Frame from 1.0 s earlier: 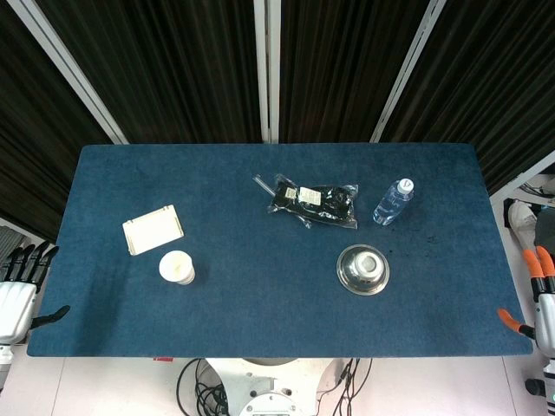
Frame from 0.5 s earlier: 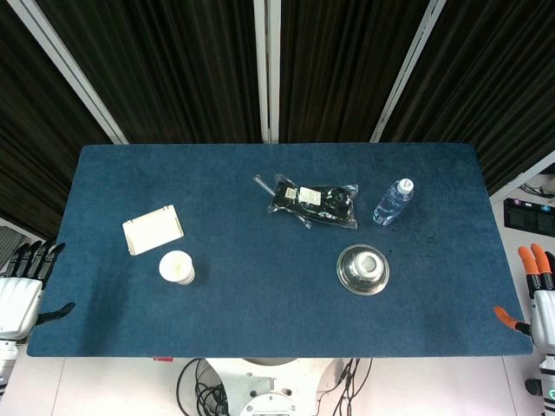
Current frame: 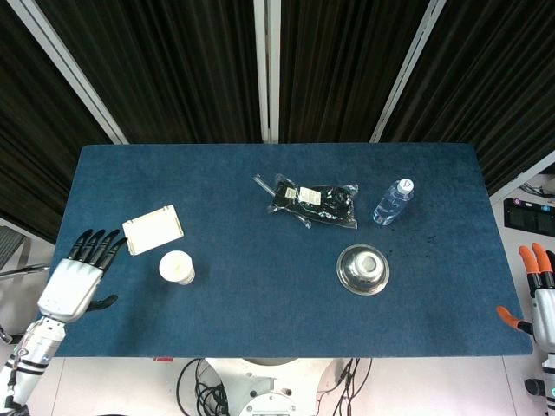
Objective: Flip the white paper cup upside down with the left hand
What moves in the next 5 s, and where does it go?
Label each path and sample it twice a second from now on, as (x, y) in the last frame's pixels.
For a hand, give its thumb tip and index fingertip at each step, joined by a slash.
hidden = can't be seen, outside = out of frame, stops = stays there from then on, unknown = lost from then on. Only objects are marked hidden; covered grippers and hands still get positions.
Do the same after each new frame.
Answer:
white paper cup: (177, 268) (177, 268) (177, 268) (177, 268) (196, 268) (218, 263) (216, 268) (212, 263) (216, 252) (217, 240) (218, 231)
left robot hand: (116, 297)/(126, 239) (167, 294)/(196, 245) (179, 281)/(200, 245) (177, 280)/(193, 255) (190, 280)/(206, 250) (217, 277)/(219, 248) (215, 283)/(216, 252) (212, 285)/(214, 237) (209, 281)/(225, 237) (225, 257)/(250, 232) (221, 248)/(246, 234)

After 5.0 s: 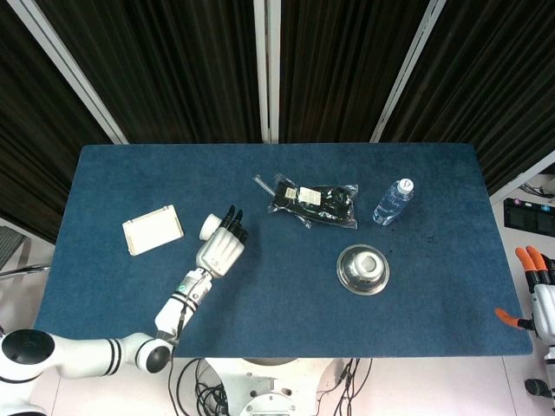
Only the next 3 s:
white paper cup: (218, 231) (213, 233) (232, 238) (217, 255) (204, 266) (204, 265) (200, 269)
left robot hand: (221, 248)/(246, 234) (220, 248)/(246, 232) (241, 252)/(265, 233) (222, 265)/(228, 241) (208, 275)/(206, 249) (208, 279)/(207, 244) (193, 278)/(186, 230)

